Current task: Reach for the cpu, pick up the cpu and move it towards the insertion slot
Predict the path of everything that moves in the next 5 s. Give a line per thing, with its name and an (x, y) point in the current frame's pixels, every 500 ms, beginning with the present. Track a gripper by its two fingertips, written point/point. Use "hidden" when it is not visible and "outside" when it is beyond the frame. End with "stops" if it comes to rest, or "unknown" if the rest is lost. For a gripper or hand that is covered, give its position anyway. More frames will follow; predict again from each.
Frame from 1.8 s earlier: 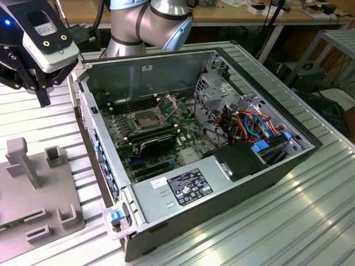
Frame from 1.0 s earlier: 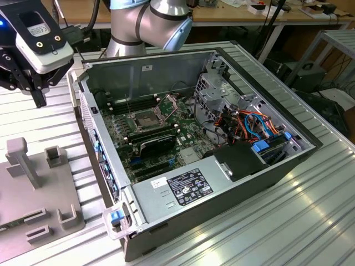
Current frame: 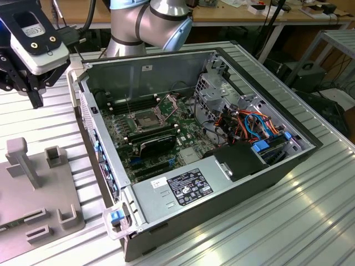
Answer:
gripper: (37, 103)/(37, 103) (37, 103)/(36, 103) (35, 103)/(35, 103) (32, 104)/(32, 104) (29, 104)/(29, 104) (11, 108)/(11, 108) (4, 109)/(4, 109) outside outside outside outside

